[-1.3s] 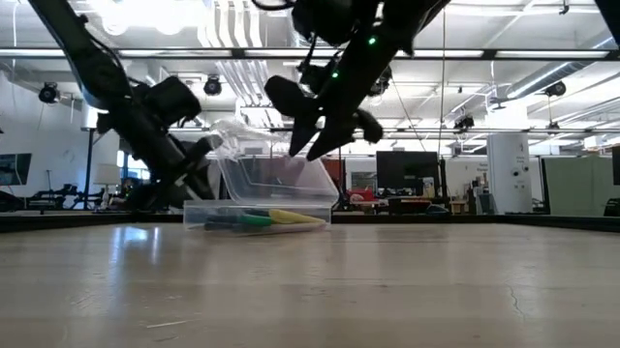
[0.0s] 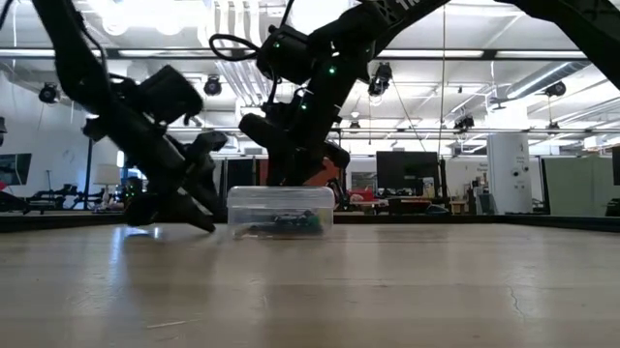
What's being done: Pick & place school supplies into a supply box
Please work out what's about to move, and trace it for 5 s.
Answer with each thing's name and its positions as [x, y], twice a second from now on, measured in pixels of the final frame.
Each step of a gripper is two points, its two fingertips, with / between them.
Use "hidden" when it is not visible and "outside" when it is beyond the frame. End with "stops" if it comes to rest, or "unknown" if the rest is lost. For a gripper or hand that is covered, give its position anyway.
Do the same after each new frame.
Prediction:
clear plastic supply box: [281, 213] [296, 213] [308, 213] [316, 213] stops
robot's left gripper: [210, 227]/[220, 219] [222, 217]/[231, 207] [243, 220]/[251, 213] [222, 187]/[227, 178] [198, 24]/[192, 7] [148, 1]/outside [155, 42]/[144, 25] [165, 96]/[159, 80] [159, 80]/[151, 63] [156, 69]/[147, 52] [160, 91]/[153, 75]
robot's right gripper: [271, 200]/[283, 201] [270, 199]/[282, 200] [275, 203]/[287, 204] [278, 120]/[288, 124] outside outside outside/[457, 13] [473, 57]/[463, 75] [484, 78]/[475, 95] [502, 67]/[491, 84] [502, 69]/[491, 86]

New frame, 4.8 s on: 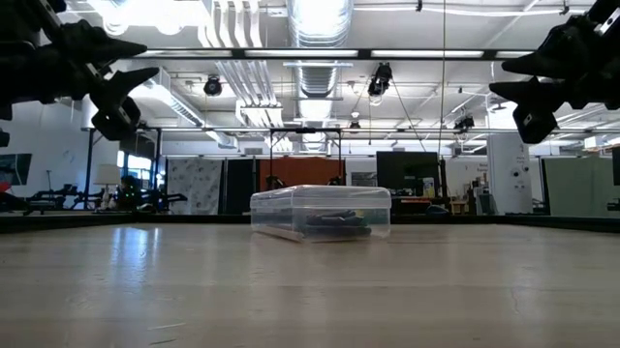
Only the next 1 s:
robot's left gripper: [159, 81]/[151, 64] [162, 108]/[156, 92] [162, 135]/[158, 120]

